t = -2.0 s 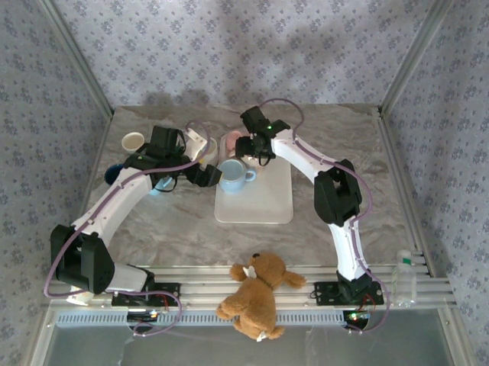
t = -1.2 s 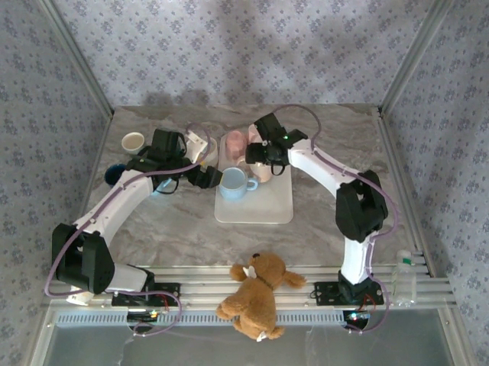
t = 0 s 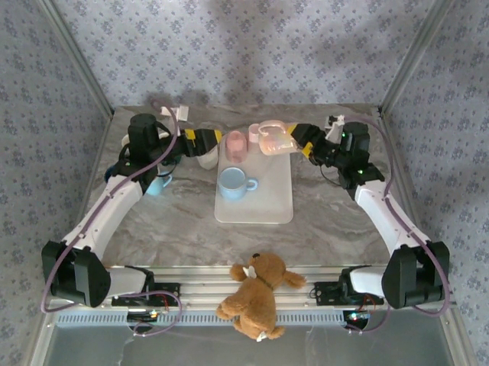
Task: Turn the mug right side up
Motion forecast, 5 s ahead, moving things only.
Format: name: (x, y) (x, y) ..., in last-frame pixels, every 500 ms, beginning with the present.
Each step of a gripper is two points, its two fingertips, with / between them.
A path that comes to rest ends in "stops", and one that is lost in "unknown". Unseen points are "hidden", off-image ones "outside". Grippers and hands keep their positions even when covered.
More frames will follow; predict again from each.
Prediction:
pearly pale pink mug: (277, 140) (274, 134) (272, 128) (269, 123) (262, 124) (259, 126) (258, 130) (256, 136) (243, 144) (219, 150) (196, 163)
robot's left gripper: (205, 134)/(220, 134) (226, 133)/(235, 128) (239, 133)/(247, 141) (243, 132)/(250, 141) (250, 133)/(254, 143) (254, 138)/(255, 140) (254, 140)/(254, 141) (251, 148)/(251, 149) (238, 149)/(239, 150) (212, 164)/(213, 164) (198, 172)/(199, 173)
robot's right gripper: (290, 130)/(298, 143) (292, 122)/(295, 134) (291, 117)/(289, 131) (287, 114)/(284, 129) (280, 116)/(276, 131) (276, 117)/(272, 132) (279, 117)/(276, 135) (306, 122)/(310, 135) (308, 142)/(322, 150) (293, 147)/(307, 151) (284, 153)/(298, 158)

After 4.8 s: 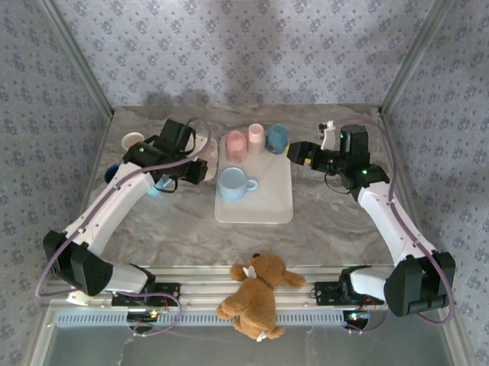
pearly pale pink mug: (203, 158) (189, 169) (184, 173) (183, 177) (183, 181) stops
robot's left gripper: (201, 172)/(203, 172) (191, 172)/(192, 173) (190, 177)/(191, 177) (188, 180)/(189, 180) (189, 184)/(190, 185) (188, 185)/(191, 186) (185, 181)/(195, 183) (185, 154)/(207, 161) (204, 160)/(223, 163) (208, 172)/(226, 169) (207, 174)/(225, 171)
robot's right gripper: (286, 150)/(300, 154) (282, 156)/(295, 161) (281, 155)/(295, 160) (281, 155)/(295, 160) (281, 155)/(295, 161) (281, 156)/(295, 161) (281, 156)/(295, 162) (281, 156)/(296, 161) (273, 184)/(288, 172) (259, 193)/(263, 178) (253, 187)/(255, 175)

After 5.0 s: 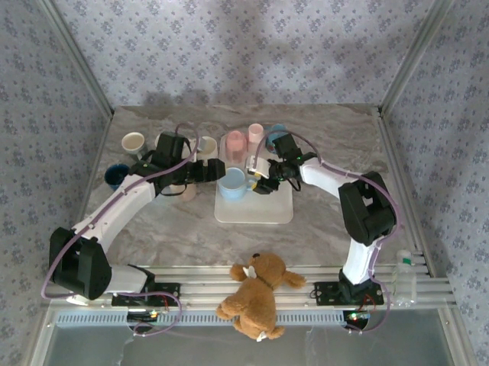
wide light blue mug: (234, 184) (233, 185) (234, 188) (242, 168) (260, 142) (277, 118) (277, 109) (274, 104) (270, 103) stops
robot's left gripper: (207, 174)/(225, 171) (208, 176)/(225, 172) (207, 177)/(225, 173) (207, 165)/(224, 162) (208, 149)/(225, 154) (217, 135)/(232, 144) (232, 116)/(244, 124) (244, 104)/(254, 111) (253, 101)/(260, 106) (255, 94)/(258, 96) (257, 98)/(258, 98)
robot's right gripper: (253, 187)/(255, 175) (250, 187)/(250, 181) (251, 188)/(251, 185) (258, 184)/(259, 182) (275, 155)/(277, 154) (292, 130)/(293, 131) (291, 122)/(291, 124) (285, 123)/(284, 125) (281, 121)/(281, 123) (278, 119)/(277, 121) (281, 113)/(276, 122)

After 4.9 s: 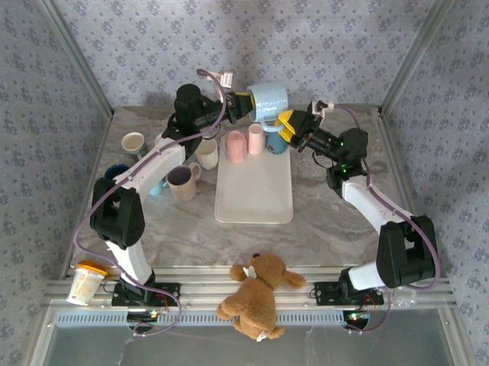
wide light blue mug: (268, 102) (265, 106) (264, 111) (274, 116) (275, 124) (277, 125) (283, 131) (303, 138) (318, 138) (316, 137) (314, 136)
robot's left gripper: (256, 97)/(257, 97) (254, 103)/(255, 103) (248, 104)/(249, 104) (257, 115)/(259, 115) (258, 116)/(259, 116) (260, 121)/(262, 121) (258, 118)/(272, 120) (238, 122)/(252, 125) (241, 136)/(253, 138) stops
robot's right gripper: (280, 115)/(276, 122) (290, 119)/(286, 131) (293, 150)/(304, 142) (276, 164)/(287, 147) (276, 153)/(286, 138) (278, 142)/(280, 140) (282, 146)/(285, 142) (307, 149)/(311, 147) (319, 146)/(323, 146) (313, 145)/(316, 144) (313, 139)/(316, 139)

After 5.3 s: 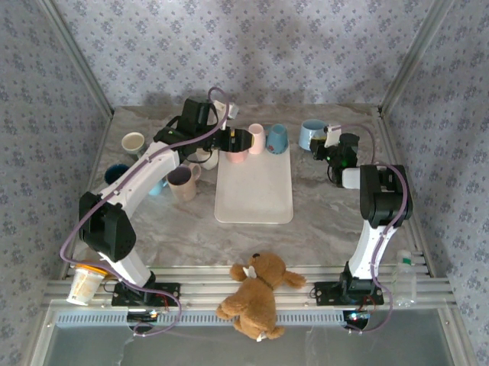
rose pink mug: (236, 146) (236, 146) (236, 146) (236, 146) (236, 146) (236, 146) (237, 148) (238, 146) (240, 143) (251, 131) (255, 132)
robot's left gripper: (241, 140)/(253, 141) (241, 141)/(253, 142) (230, 141)/(246, 144) (224, 131)/(244, 140) (224, 130)/(243, 141) (225, 135)/(244, 145) (226, 139)/(244, 149) (228, 140)/(243, 148) (228, 139)/(243, 146) (233, 122)/(249, 128) (237, 129)/(250, 129)
robot's right gripper: (313, 138)/(316, 138) (311, 134)/(320, 133) (319, 128)/(334, 128) (319, 142)/(345, 145) (313, 154)/(333, 165) (310, 154)/(326, 170) (310, 153)/(326, 169) (311, 152)/(327, 169) (311, 152)/(326, 168) (307, 146)/(320, 161) (304, 142)/(312, 152)

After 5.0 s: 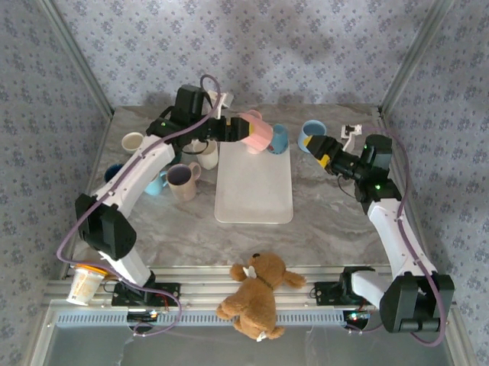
rose pink mug: (255, 132) (257, 118) (262, 118) (267, 124) (270, 127) (289, 137) (308, 148) (317, 157) (314, 160) stops
robot's left gripper: (237, 129)/(250, 129) (240, 120)/(251, 117) (246, 119)/(254, 115) (253, 126)/(259, 122) (254, 128)/(263, 123) (236, 127)/(250, 125) (228, 135)/(247, 138) (229, 140)/(249, 145) (230, 147)/(250, 153) (234, 145)/(253, 150) (235, 142)/(254, 149)
robot's right gripper: (304, 141)/(312, 152) (294, 136)/(299, 144) (285, 132)/(288, 136) (277, 128)/(278, 130) (276, 127)/(277, 127) (287, 132)/(288, 132) (309, 145)/(310, 146) (314, 151)/(315, 151) (307, 159)/(308, 158) (302, 162)/(307, 160) (299, 155)/(315, 149)

